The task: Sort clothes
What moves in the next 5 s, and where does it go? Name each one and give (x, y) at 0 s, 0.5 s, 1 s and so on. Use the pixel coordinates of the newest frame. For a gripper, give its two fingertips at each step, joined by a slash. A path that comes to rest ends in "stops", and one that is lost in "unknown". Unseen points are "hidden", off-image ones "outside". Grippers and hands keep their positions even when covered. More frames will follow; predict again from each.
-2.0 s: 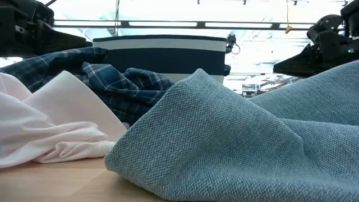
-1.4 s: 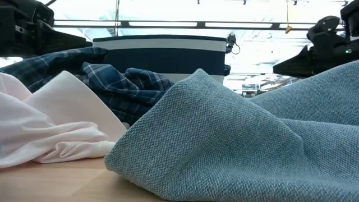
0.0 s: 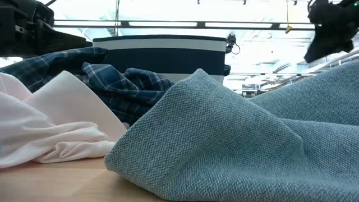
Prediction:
small grey garment: hidden hidden hidden hidden (278, 55) (236, 23) hidden hidden hidden hidden hidden
robot's right gripper: (306, 62)/(310, 65) (319, 84)/(326, 85) (316, 110)/(324, 108) (305, 89)/(306, 89) (283, 30)/(283, 30) (242, 2)/(242, 2) (194, 21)/(194, 21) (176, 64)/(176, 64) (172, 102)/(172, 102) (170, 111)/(172, 112) (168, 71)/(174, 75)

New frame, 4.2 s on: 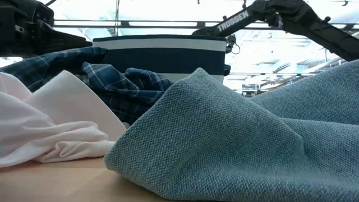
light blue denim garment: (247, 140) (247, 140) (247, 140) (247, 140) (247, 140) (247, 140) (247, 140) (247, 140) (225, 137) (247, 116) (269, 94)
robot's right gripper: (173, 112)/(173, 112) (168, 97)/(172, 99) (170, 52)/(176, 58) (182, 6)/(186, 14) outside/(202, 7) (241, 20)/(241, 30) (273, 76)/(271, 82) (253, 99)/(252, 103) (238, 134)/(237, 137) (239, 113)/(239, 113) (246, 41)/(246, 42)

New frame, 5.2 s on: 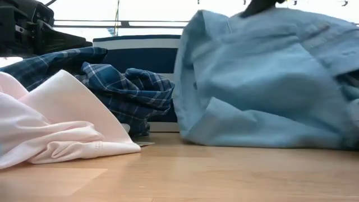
light blue denim garment: (266, 81) (243, 78) (219, 74) (190, 56) (173, 42) (171, 46) (176, 52) (181, 58) (184, 60) (187, 59) (190, 58)
navy and white striped bin: (160, 84) (160, 84) (160, 84) (160, 84) (160, 84) (161, 83) (166, 80) (170, 78) (173, 76) (176, 75) (178, 74)
blue plaid shirt: (87, 92) (87, 92) (87, 93) (87, 93) (87, 94) (88, 98) (88, 99) stops
white garment: hidden hidden (292, 126) (292, 126) (292, 126) (293, 126) (295, 126) (298, 126) (301, 126) (303, 126) (304, 126)
robot's right gripper: (242, 18)/(242, 19) outside outside outside outside outside (171, 15)/(171, 16) (171, 60)/(172, 61) (187, 100)/(188, 100) (190, 100)/(192, 101) (194, 54)/(198, 58)

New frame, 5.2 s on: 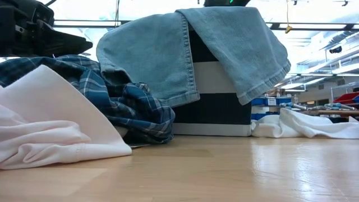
light blue denim garment: (191, 57) (191, 57) (191, 57) (190, 57) (180, 59) (170, 65) (169, 66) (170, 64) (170, 62) (164, 59) (155, 64)
navy and white striped bin: (179, 74) (179, 74) (179, 74) (179, 74) (176, 76) (165, 81) (164, 82) stops
robot's right gripper: (203, 37)/(207, 42) outside/(248, 8) (291, 38)/(291, 43) (279, 82)/(279, 82) (243, 96)/(243, 96) (229, 86)/(229, 86) (225, 77)/(225, 77) (237, 67)/(237, 67) (240, 40)/(240, 40) (206, 17)/(206, 17) (169, 39)/(169, 39)

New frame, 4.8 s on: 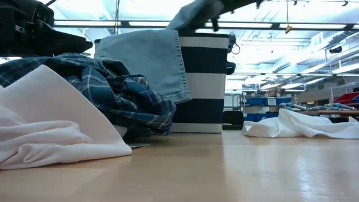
light blue denim garment: (157, 59) (154, 70) (154, 70) (155, 71) (155, 71) (155, 71) (155, 71) (152, 62) (147, 49) hidden hidden
robot's right gripper: (182, 18)/(182, 18) (163, 67)/(163, 67) (170, 103)/(170, 103) (174, 76)/(177, 78) (199, 33)/(201, 37) (210, 22)/(211, 29) (193, 76)/(196, 80) (162, 84)/(165, 85) (151, 12)/(151, 12) (166, 34)/(166, 34) (164, 98)/(165, 98)

